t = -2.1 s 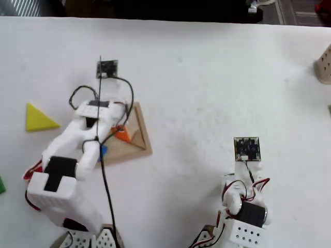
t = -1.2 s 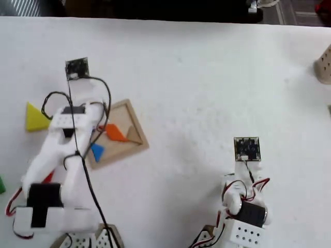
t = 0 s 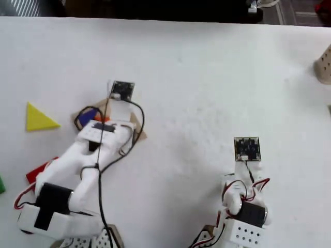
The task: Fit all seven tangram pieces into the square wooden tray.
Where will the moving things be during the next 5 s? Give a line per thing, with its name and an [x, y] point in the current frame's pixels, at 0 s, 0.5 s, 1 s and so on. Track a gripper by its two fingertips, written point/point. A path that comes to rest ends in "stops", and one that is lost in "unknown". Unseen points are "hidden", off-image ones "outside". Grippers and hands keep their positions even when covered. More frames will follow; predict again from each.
small brown triangle: [132, 123] [130, 118] [129, 116] [129, 116] hidden [129, 116] hidden hidden hidden [129, 116] hidden
left gripper: [109, 138]/[116, 140] [104, 133]/[111, 134] [91, 127]/[98, 127] [76, 121]/[83, 120] [49, 115]/[69, 107] [44, 114]/[64, 91] [44, 114]/[64, 91] [44, 114]/[64, 91] [44, 114]/[64, 91] [42, 115]/[62, 92] [40, 116]/[60, 93]
right gripper: [228, 177]/[234, 176] [228, 177]/[234, 176] [220, 174]/[226, 172] [180, 168]/[187, 163] [126, 145]/[132, 138] [100, 136]/[105, 129] [99, 128]/[105, 121] [101, 127]/[107, 121] [102, 127]/[109, 120] [104, 126]/[110, 120] [104, 125]/[109, 118]

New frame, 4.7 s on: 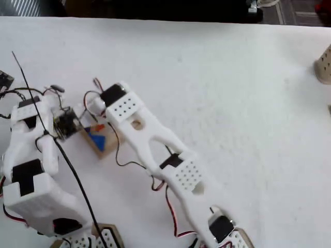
orange parallelogram: [104, 123] [107, 118] [108, 118] [108, 117] hidden hidden hidden [110, 113] [111, 110] [110, 109] hidden
left gripper: [41, 116]/[61, 93] [40, 116]/[59, 92] [41, 115]/[61, 92] [47, 116]/[67, 95] [71, 122]/[86, 111] [94, 129]/[106, 126] [103, 127]/[113, 128] [99, 121]/[109, 121] [96, 114]/[107, 113] [93, 110]/[104, 109] [100, 118]/[110, 119]
right gripper: [105, 125]/[109, 118] [104, 125]/[108, 118] [121, 97]/[126, 90] [139, 81]/[145, 75] [162, 113]/[169, 107] [186, 144]/[193, 139] [195, 155]/[201, 151] stops

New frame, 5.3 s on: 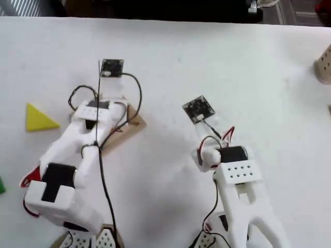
orange parallelogram: hidden [111, 124] [108, 120] [110, 116] hidden hidden hidden hidden [101, 101] [101, 101] [106, 106]
purple triangle: hidden hidden hidden hidden hidden hidden hidden hidden [84, 115] [84, 115] [90, 119]
left gripper: [104, 123]/[114, 125] [105, 125]/[115, 126] [100, 116]/[111, 116] [95, 114]/[105, 113] [97, 121]/[107, 122] [103, 117]/[112, 118] [96, 111]/[105, 110] [87, 110]/[96, 108] [78, 107]/[89, 104] [78, 100]/[88, 97] [62, 112]/[72, 108]

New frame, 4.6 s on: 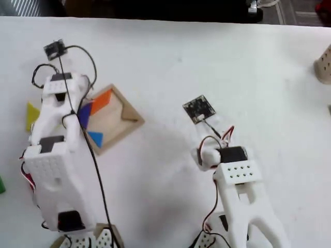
square wooden tray: [105, 119] [113, 125] [120, 131] [123, 133] stops
orange parallelogram: [101, 101] [108, 107] [115, 112] [117, 115] stops
purple triangle: [84, 115] [91, 121] [98, 126] [100, 129] stops
small blue triangle: [96, 138] [104, 144] [111, 150] [114, 153] stops
small brown triangle: [128, 114] [135, 120] [143, 126] [146, 129] stops
left gripper: [78, 99]/[88, 96] [58, 115]/[68, 111] [38, 131]/[48, 126] [13, 160]/[22, 152] [1, 184]/[6, 171] [0, 191]/[6, 174] [0, 193]/[12, 170] [0, 194]/[7, 173] [0, 194]/[1, 174] [0, 195]/[3, 177] [0, 196]/[7, 179]

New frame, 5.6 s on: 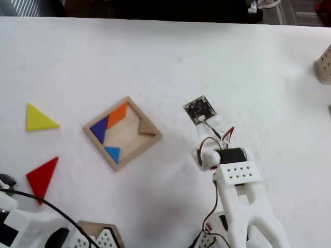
green square: [5, 189] [5, 188] [14, 182] [34, 168] [38, 162] hidden hidden hidden hidden [115, 133] hidden
large red triangle: [42, 178] [42, 178] [42, 178] [56, 174] [59, 173] stops
left gripper: [0, 197]/[12, 182] [0, 197]/[12, 181] [8, 190]/[20, 175] [26, 173]/[39, 159] [30, 166]/[43, 153] [51, 135]/[69, 130] [93, 130]/[112, 131] [102, 134]/[121, 136] [98, 132]/[121, 130] [98, 126]/[122, 124] [103, 130]/[121, 133]

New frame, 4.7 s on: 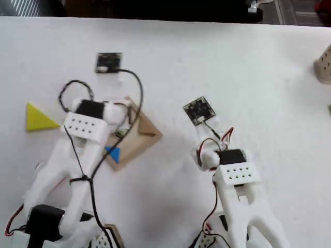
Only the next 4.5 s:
orange parallelogram: hidden [118, 114] [118, 114] [118, 114] [118, 114] [118, 114] hidden hidden hidden [112, 114]
small blue triangle: [114, 153] [114, 153] [114, 153] [114, 153] [114, 153] [114, 153] [112, 153] [107, 152] stops
small brown triangle: [146, 129] [146, 129] [146, 129] [146, 129] [146, 129] [146, 129] [144, 129] [139, 129] stops
green square: [115, 133] hidden [115, 137] [115, 137] [115, 137] [115, 137] [112, 137] [107, 137] stops
left gripper: [101, 121]/[123, 124] [104, 136]/[119, 138] [97, 133]/[109, 133] [106, 130]/[117, 132] [101, 131]/[111, 132] [100, 123]/[111, 124] [108, 130]/[119, 131] [107, 131]/[118, 133] [104, 130]/[116, 132] [85, 129]/[98, 127]

